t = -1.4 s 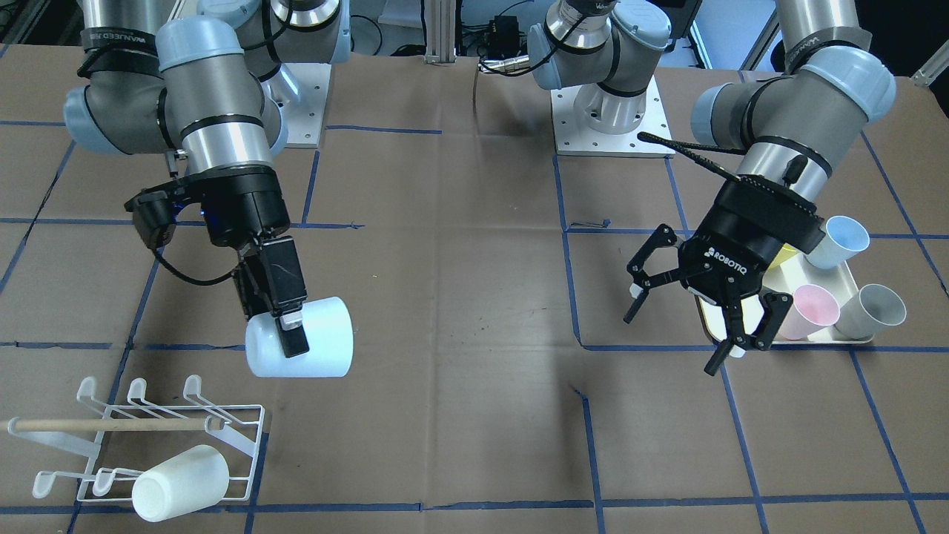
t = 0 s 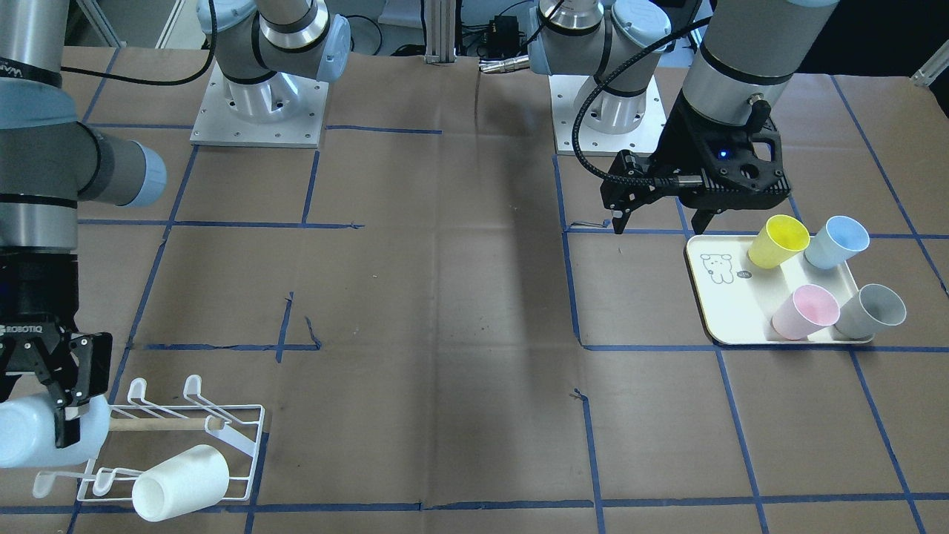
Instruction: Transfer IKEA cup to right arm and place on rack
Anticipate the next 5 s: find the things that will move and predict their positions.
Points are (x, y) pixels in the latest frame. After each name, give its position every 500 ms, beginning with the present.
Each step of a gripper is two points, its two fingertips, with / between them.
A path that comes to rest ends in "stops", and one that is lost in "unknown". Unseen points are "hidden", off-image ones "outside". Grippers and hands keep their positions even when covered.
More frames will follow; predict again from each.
pale blue cup: (50, 430) (27, 468) (3, 506) (12, 495) (22, 486) (36, 481) (56, 485) (73, 488) stops
robot's right gripper: (67, 444)/(3, 444) outside outside (16, 512)/outside (34, 504)/outside (49, 498)/outside (46, 491)/outside (30, 474)/outside (98, 439)/(11, 444) (202, 383)/(126, 394) (265, 310)/(195, 316)

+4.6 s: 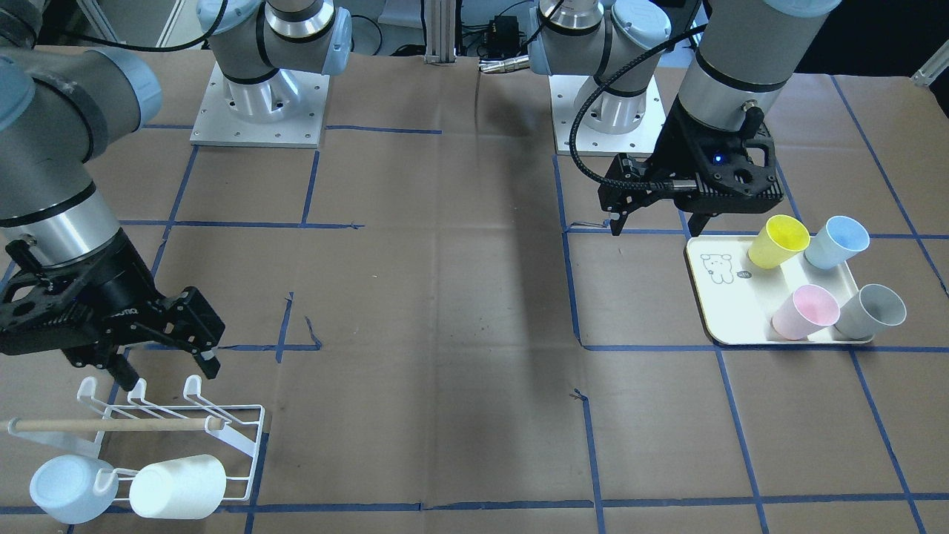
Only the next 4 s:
robot's right gripper: (211, 374)/(136, 386) (269, 302)/(198, 308) (293, 227)/(222, 226) (298, 190)/(230, 189) (289, 186)/(219, 185) (285, 188)/(213, 188) stops

